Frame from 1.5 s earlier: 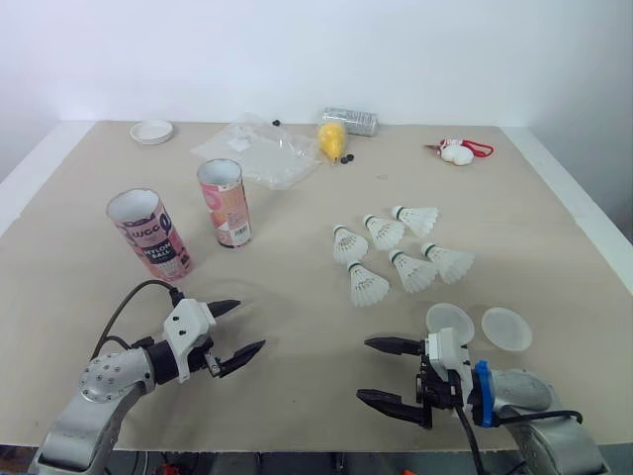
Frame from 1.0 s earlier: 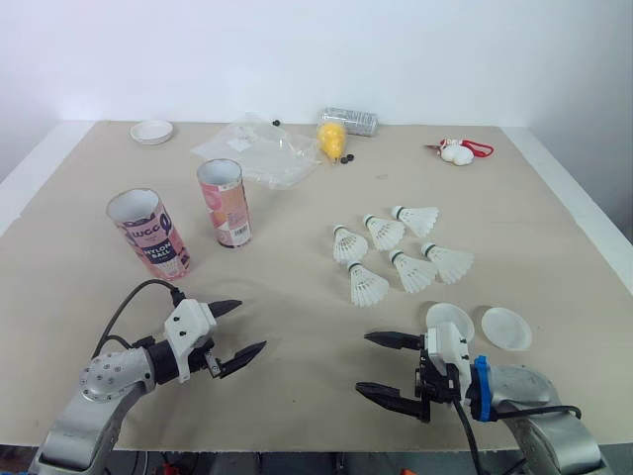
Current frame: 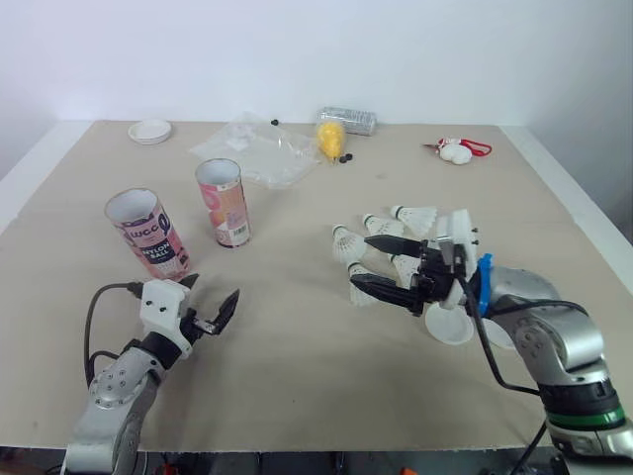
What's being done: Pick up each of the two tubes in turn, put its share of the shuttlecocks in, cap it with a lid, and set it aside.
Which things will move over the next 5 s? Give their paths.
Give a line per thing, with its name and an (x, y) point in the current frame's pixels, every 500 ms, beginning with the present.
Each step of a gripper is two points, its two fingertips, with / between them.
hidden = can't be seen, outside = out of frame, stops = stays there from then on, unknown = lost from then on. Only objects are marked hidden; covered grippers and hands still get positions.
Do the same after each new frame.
pink tube with dark blue lettering: (150, 236) (148, 236) (146, 236) (148, 235) (148, 230) (148, 228) (156, 225) (217, 284) (244, 291) (258, 292) (264, 289)
left gripper: (199, 274)/(239, 289) (165, 270)/(212, 277) (132, 265)/(184, 264) (136, 258)/(189, 259) (139, 251)/(191, 252) (143, 248)/(188, 250) (151, 244)/(193, 253) (211, 296)/(226, 325) (227, 305)/(235, 332) (237, 307)/(242, 333) (242, 305)/(247, 330)
right gripper: (364, 239)/(349, 279) (342, 237)/(332, 281) (319, 236)/(315, 283) (318, 235)/(313, 281) (318, 235)/(313, 281) (321, 235)/(316, 282) (322, 237)/(318, 285) (344, 241)/(335, 290) (353, 260)/(339, 306) (354, 289)/(329, 323) (361, 286)/(326, 308)

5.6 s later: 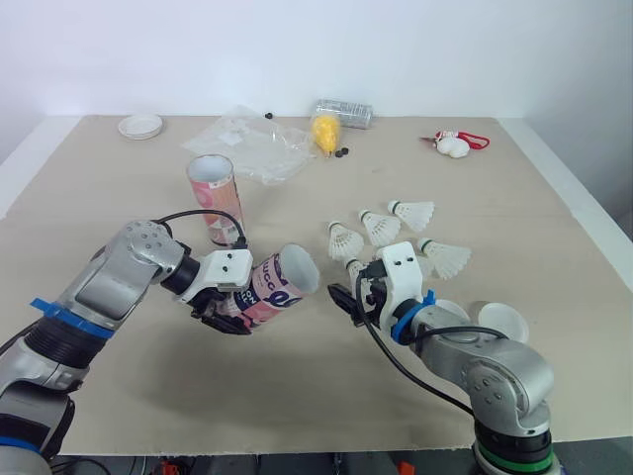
pink tube with dark blue lettering: (270, 289) (273, 291) (274, 273) (285, 268) (286, 268) (273, 265) (247, 265) (256, 268) (262, 267) (269, 265) (275, 263)
white shuttlecock: (362, 281) (362, 274) (368, 230) (336, 218) (318, 226) hidden hidden hidden hidden hidden hidden
white shuttlecock: (344, 240) (344, 240) (343, 240) (344, 240) (344, 240) (341, 240) (337, 238) (339, 238) (338, 229) (337, 220) (336, 211)
left gripper: (246, 308)/(251, 332) (248, 310)/(253, 334) (251, 294)/(257, 319) (262, 290)/(268, 315) (263, 291)/(269, 316) (252, 287)/(258, 312) (228, 287)/(234, 313) (236, 289)/(242, 315) (243, 288)/(249, 314) (250, 287)/(256, 313) (256, 286)/(262, 312)
right gripper: (368, 270)/(327, 287) (364, 277)/(353, 285) (378, 245)/(371, 250) (349, 229)/(345, 236) (340, 227)/(326, 243) (374, 206)/(345, 241) (354, 230)/(315, 248) (344, 233)/(307, 246) (344, 231)/(316, 241) (343, 229)/(326, 237) (342, 227)/(336, 232)

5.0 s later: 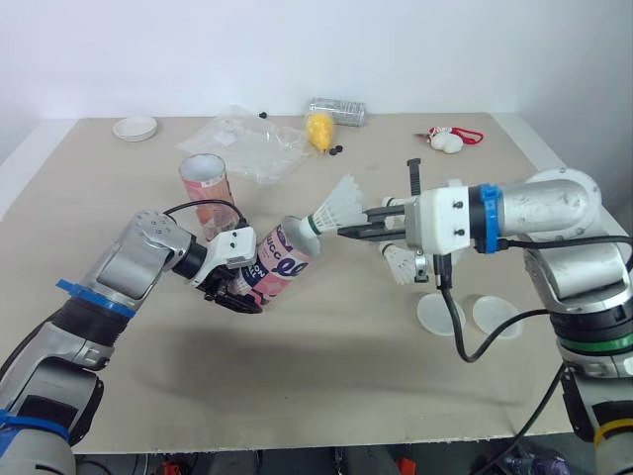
white shuttlecock: (336, 211) (318, 233) (300, 249) (292, 254) (291, 254) (291, 253) (291, 253) (291, 253) hidden hidden hidden
white shuttlecock: (403, 263) (405, 263) (405, 263) (405, 263) (404, 263) (402, 262) (394, 222) (369, 189) (325, 229) (306, 247) (303, 253)
right gripper: (342, 227)/(336, 232) (331, 230)/(327, 252) (362, 220)/(350, 253) (396, 224)/(366, 254) (402, 240)/(367, 262) (404, 255)/(371, 267) (390, 229)/(381, 234) (373, 204)/(366, 210) (332, 226)/(333, 247) (327, 194)/(332, 229) (329, 193)/(330, 220)

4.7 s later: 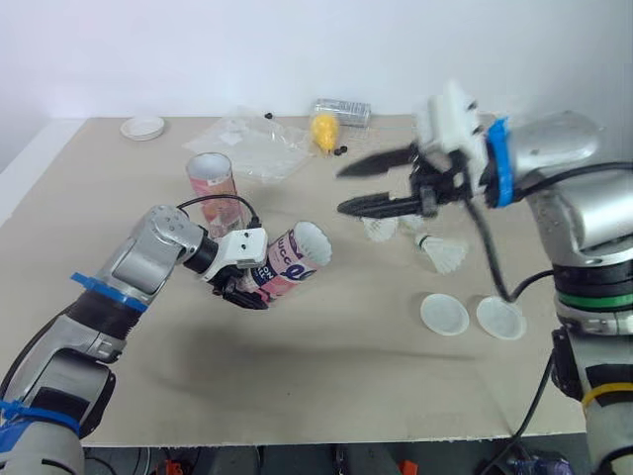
pink tube with dark blue lettering: (285, 264) (288, 266) (291, 267) (293, 268) (300, 266) (312, 262) (311, 265) (306, 278) (301, 278) (293, 277) (300, 279)
white shuttlecock: (302, 251) (303, 253) (305, 256) (307, 257) (310, 252) (315, 243) (316, 249) (319, 266) hidden hidden (315, 268)
translucent white round lid: (445, 315) (444, 315) (444, 315) (443, 315) (445, 315) (443, 312) (440, 310) (440, 313) (437, 312) (427, 308) (433, 311)
left gripper: (262, 283)/(268, 308) (265, 284)/(270, 309) (267, 286)/(272, 311) (269, 287)/(274, 311) (285, 285)/(295, 312) (308, 279)/(328, 305) (299, 280)/(320, 304) (286, 294)/(294, 320) (278, 297)/(284, 323) (273, 296)/(279, 322) (278, 300)/(284, 325)
right gripper: (336, 175)/(337, 209) (324, 205)/(325, 228) (312, 235)/(313, 248) (306, 252)/(308, 257) (351, 238)/(351, 243) (404, 254)/(404, 259) (392, 253)/(393, 259) (356, 238)/(357, 244) (308, 267)/(310, 273) (287, 278)/(289, 283) (307, 261)/(310, 267)

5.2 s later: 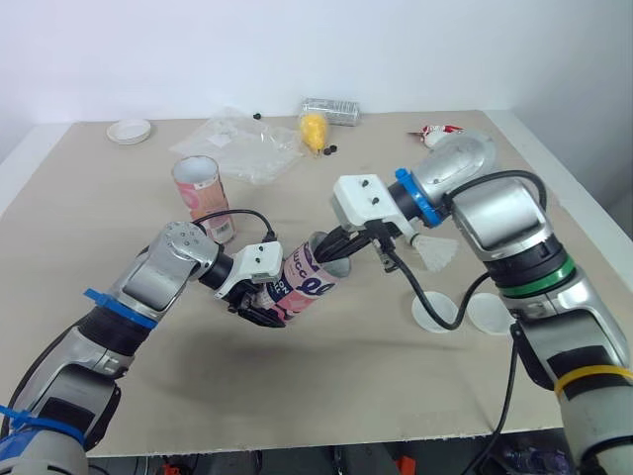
pink tube with dark blue lettering: (303, 279) (299, 279) (300, 278) (301, 277) (306, 270) (316, 271) (324, 277) stops
white shuttlecock: (315, 268) hidden hidden (313, 263) (314, 257) (319, 259) (326, 266) stops
translucent white round lid: (435, 312) (433, 311) (434, 311) (436, 311) (439, 312) (442, 313) (443, 313) (445, 313) (445, 314) (446, 315) (415, 276)
left gripper: (280, 301)/(286, 327) (279, 301)/(284, 327) (280, 300)/(285, 326) (282, 298)/(289, 324) (296, 289)/(309, 315) (310, 285)/(330, 311) (317, 288)/(338, 315) (319, 290)/(339, 316) (318, 291)/(338, 318) stops
right gripper: (314, 255)/(316, 261) (296, 272)/(299, 277) (303, 262)/(305, 268) (337, 243)/(338, 248) (384, 244)/(385, 248) (422, 264)/(420, 271) (437, 274)/(430, 294) (439, 278)/(430, 303) (442, 286)/(436, 303) (445, 294)/(442, 302) (411, 252)/(409, 257)

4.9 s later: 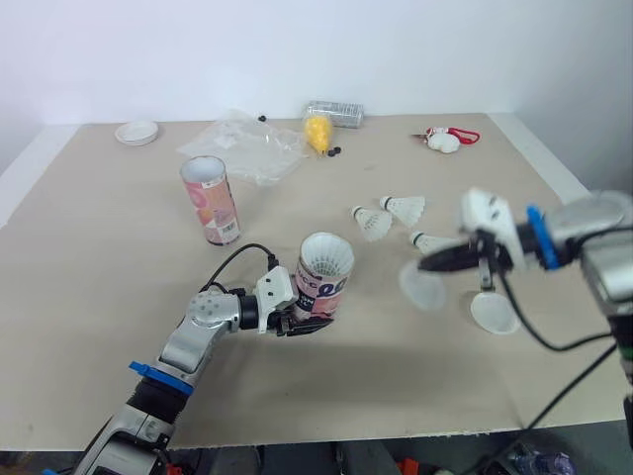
translucent white round lid: (422, 285) (367, 216) (332, 238) (332, 246) (337, 245) (339, 244) (340, 243) (341, 241) (338, 247) (334, 252) (332, 253)
right gripper: (419, 262)/(417, 267) (357, 184)/(356, 194) (322, 206)/(322, 215) (324, 215)/(324, 223) (331, 213)/(331, 221) (332, 212)/(332, 220) (331, 211)/(332, 219) (330, 210)/(331, 219) (327, 218)/(328, 226) (324, 227)/(325, 234) (319, 224)/(327, 247)

